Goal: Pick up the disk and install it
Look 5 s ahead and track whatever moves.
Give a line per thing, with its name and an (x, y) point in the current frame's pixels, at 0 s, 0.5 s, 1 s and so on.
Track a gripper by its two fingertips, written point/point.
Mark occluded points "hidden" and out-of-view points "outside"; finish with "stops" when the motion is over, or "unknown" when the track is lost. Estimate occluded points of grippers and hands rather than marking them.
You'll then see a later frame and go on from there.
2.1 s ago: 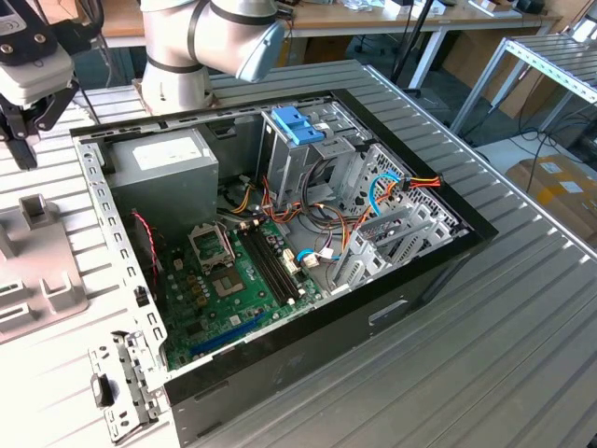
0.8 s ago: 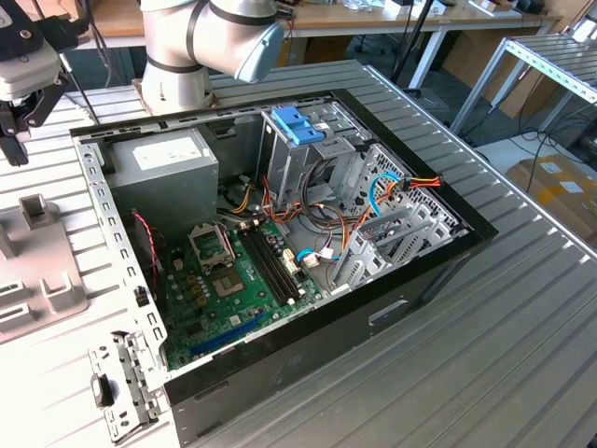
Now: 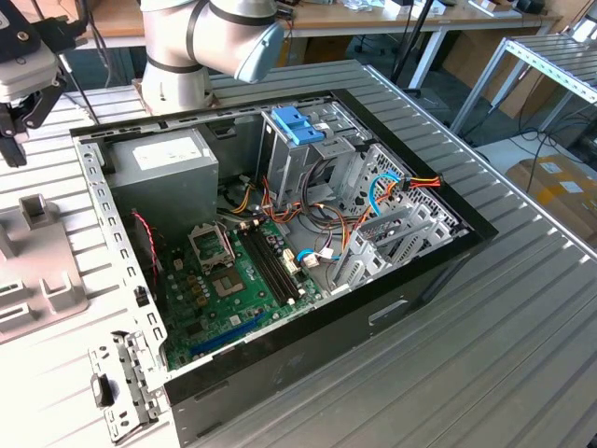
gripper: (24, 167)/(23, 168) (22, 168)/(21, 168) (20, 169)/(19, 169) (16, 170)/(15, 170) (12, 172)/(11, 172) (5, 173)/(4, 173) outside outside outside outside outside

